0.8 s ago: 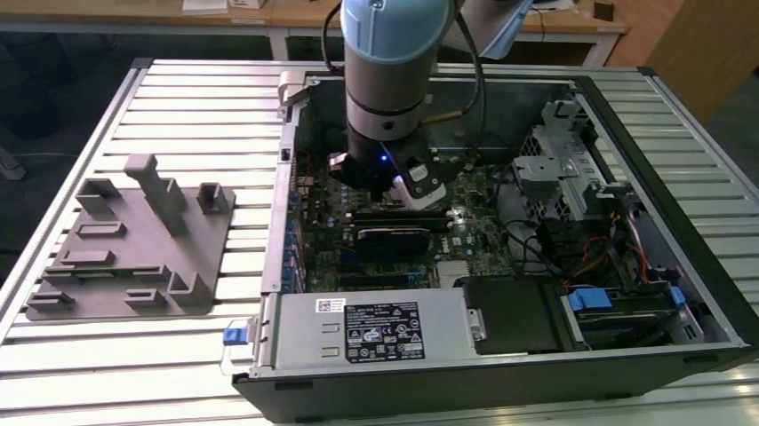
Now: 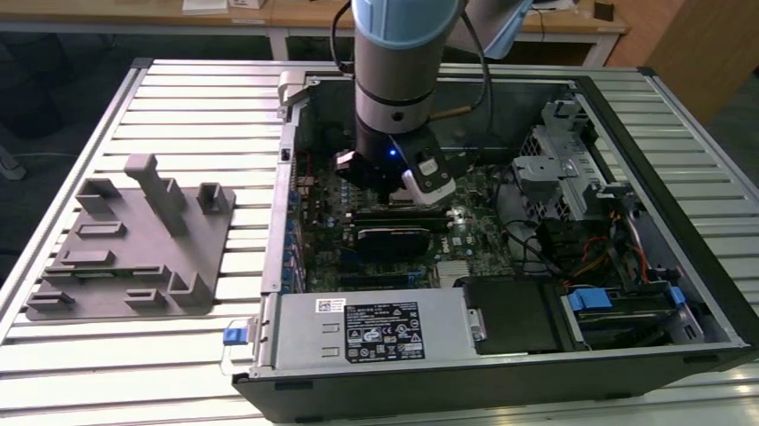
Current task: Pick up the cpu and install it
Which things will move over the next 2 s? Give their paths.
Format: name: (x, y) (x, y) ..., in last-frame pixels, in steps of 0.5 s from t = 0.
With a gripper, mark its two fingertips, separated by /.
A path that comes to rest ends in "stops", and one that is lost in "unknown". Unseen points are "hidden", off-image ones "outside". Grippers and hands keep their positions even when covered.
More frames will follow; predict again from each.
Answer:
gripper: (381, 199)/(381, 199) (391, 196)/(391, 196) (398, 192)/(398, 192) (402, 186)/(402, 186) (406, 183)/(406, 183)

